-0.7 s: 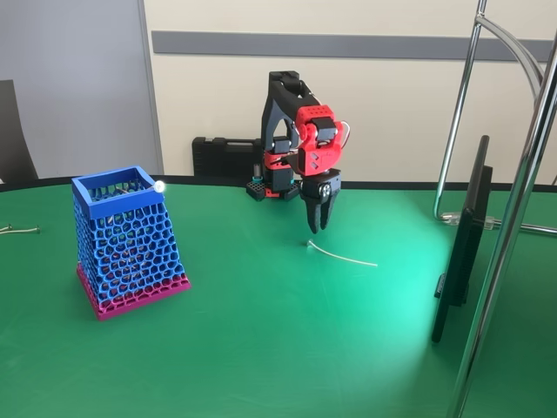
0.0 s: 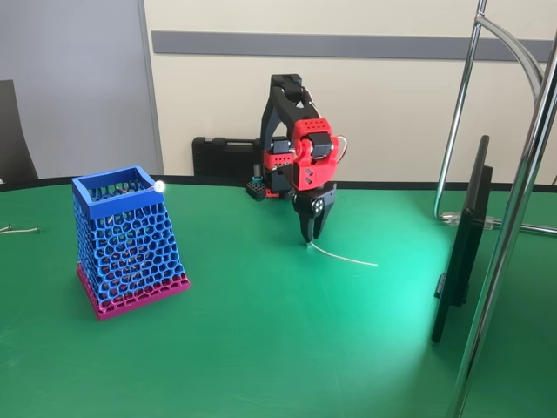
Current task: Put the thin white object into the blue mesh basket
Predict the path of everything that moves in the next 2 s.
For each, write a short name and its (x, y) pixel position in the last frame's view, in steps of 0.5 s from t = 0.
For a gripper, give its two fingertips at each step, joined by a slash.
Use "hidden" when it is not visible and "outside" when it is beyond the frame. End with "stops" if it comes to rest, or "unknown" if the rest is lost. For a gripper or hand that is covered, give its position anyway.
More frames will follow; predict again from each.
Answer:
thin white cable tie: (339, 257) (339, 257) (343, 253) (315, 227) (287, 200)
black robot gripper: (308, 243)/(316, 239) (307, 248)/(315, 245) (313, 246)/(316, 245) (282, 227)/(286, 226) (251, 207)/(256, 206)

